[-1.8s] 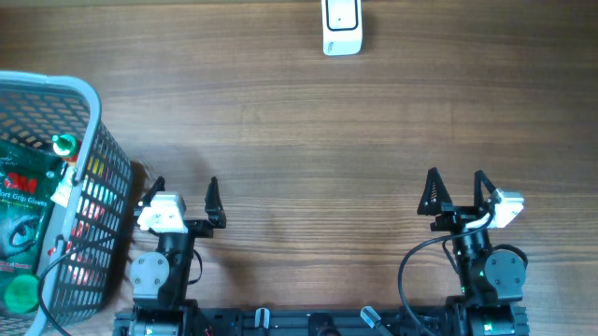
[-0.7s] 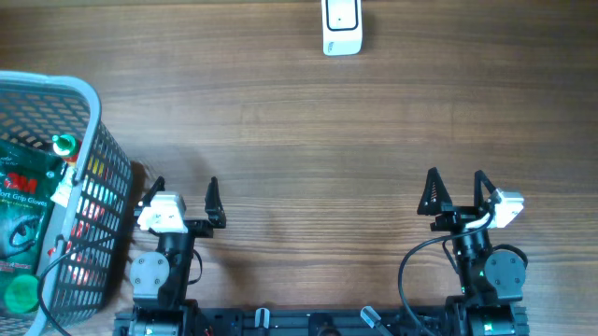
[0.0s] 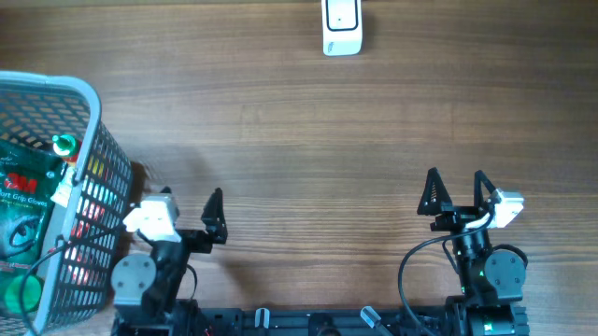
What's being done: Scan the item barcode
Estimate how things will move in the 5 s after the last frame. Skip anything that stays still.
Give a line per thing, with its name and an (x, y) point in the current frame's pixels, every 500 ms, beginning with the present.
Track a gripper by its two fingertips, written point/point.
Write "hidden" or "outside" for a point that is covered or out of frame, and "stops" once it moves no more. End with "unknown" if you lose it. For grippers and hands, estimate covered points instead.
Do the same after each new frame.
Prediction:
red sauce bottle with green cap: (88, 163) (88, 163) hidden (88, 163) (85, 162) (81, 160) (78, 159) (74, 162) (80, 165) (91, 166) (51, 158)
red stick sachet: (86, 228) (86, 228) hidden (86, 228) (86, 228) (86, 228) (86, 228) (89, 232) (93, 238) stops
robot's left gripper: (170, 188)/(218, 190) (193, 196)/(236, 193) (77, 134)/(129, 96) (23, 176)/(53, 129) (67, 170)/(89, 141) (36, 154)/(52, 129) (27, 168)/(54, 124) (51, 159)/(63, 141) (52, 185)/(76, 145) (87, 180)/(100, 150) (69, 187)/(74, 175)

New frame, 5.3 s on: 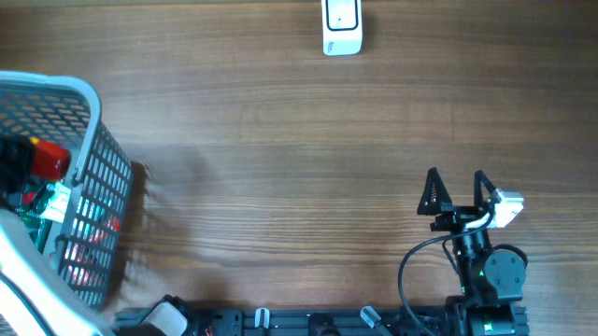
red sauce bottle with green cap: (21, 152) (171, 89) (219, 112) (266, 135) (314, 159) (314, 159) (314, 159) (314, 159) (314, 159) (312, 159) (308, 159)
small teal packet: (75, 204) hidden hidden hidden (75, 204) (55, 189) (35, 173) (81, 152) (224, 122) (320, 121) (344, 163)
robot's left gripper: (19, 157)/(22, 142) (170, 96)/(180, 88) (311, 162)/(324, 159) (257, 110)/(309, 104) (1, 195)/(25, 135) (61, 230)/(82, 187) (83, 226)/(92, 208) (11, 126)/(20, 103) (212, 96)/(232, 89) (331, 133)/(352, 134) (338, 166)/(368, 169)

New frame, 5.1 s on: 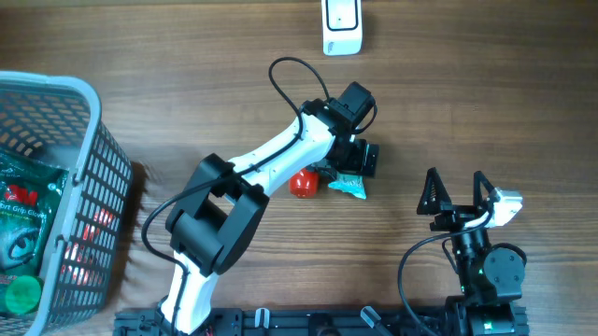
small pink and white pack: (79, 272) hidden hidden hidden hidden hidden hidden (12, 167) (185, 123) (285, 177) (291, 182)
robot's left gripper: (332, 165)/(373, 171) (275, 122)/(327, 129) (118, 104)/(180, 80) outside/(34, 77) outside (64, 257)/(87, 211) (78, 279)/(93, 233) (8, 207)/(9, 205) (211, 109)/(213, 109) (279, 176)/(301, 168) (185, 95)/(239, 69)

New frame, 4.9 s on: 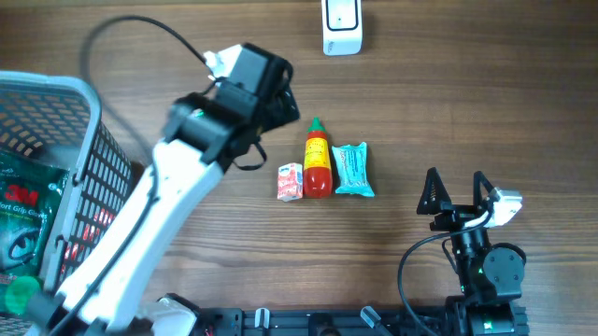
jar with green lid: (23, 293) hidden hidden (23, 293) (23, 293) (23, 293) hidden (2, 127) (292, 68) (379, 159) (375, 161)
green 3M gloves package: (19, 231) (19, 231) (19, 231) (19, 231) (19, 231) (19, 230) (20, 228) (33, 235) stops
robot's left gripper: (234, 118)/(284, 101) outside (25, 284)/outside (18, 298)/outside (31, 310)/(35, 265) (32, 325)/(30, 281) (43, 309)/(40, 275) outside (250, 59)/(282, 49) (378, 152)/(404, 165) (351, 146)/(389, 167)

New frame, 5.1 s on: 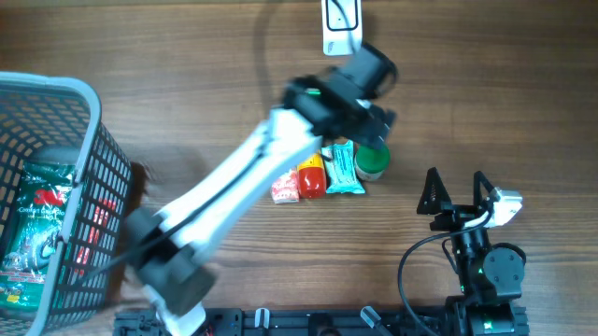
red sauce bottle with green cap: (310, 160) (310, 160) (310, 160) (310, 160) (310, 160) (310, 160) hidden (293, 161) stops
small pink and white pack: (285, 185) (285, 185) (285, 185) (285, 185) (285, 185) (285, 185) (269, 184) (257, 183) stops
red stick sachet: (93, 234) hidden (93, 234) (96, 229) (109, 153) (234, 150) (316, 188) (320, 198) stops
robot's left gripper: (338, 109)/(383, 130) outside/(29, 84) (69, 237)/(62, 190) (96, 231)/(96, 231) (26, 147)/(26, 147) (279, 140)/(279, 140) (323, 196)/(328, 197) (301, 163)/(344, 173) (65, 111)/(115, 71) (20, 238)/outside (76, 252)/(56, 212)

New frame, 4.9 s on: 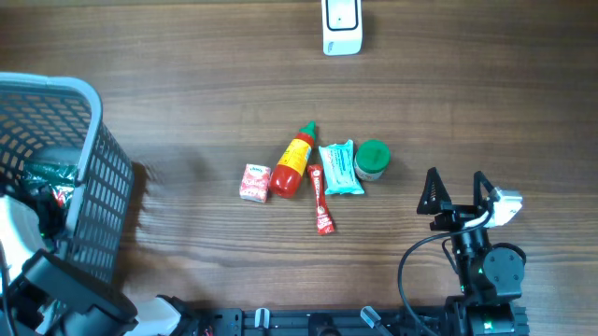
green 3M gloves package: (35, 235) (35, 235) (36, 182) (120, 101) (300, 146) (338, 173) (329, 182) stops
robot's left gripper: (71, 250)/(50, 210) (68, 260)/(47, 233) (38, 201)/(38, 200) (110, 103)/(110, 103) (302, 135)/(303, 135) (325, 148)/(326, 148) (245, 155)/(293, 164) (164, 230)/(217, 213) (167, 235)/(219, 217) stops
robot's right gripper: (432, 169)/(475, 172) (432, 169)/(475, 172) (432, 169)/(475, 172) (432, 169)/(475, 172) (432, 169)/(475, 172) (432, 169)/(475, 172) (432, 169)/(475, 172) (432, 169)/(475, 172) (423, 171)/(450, 174) (395, 193)/(421, 208) (382, 148)/(398, 190)

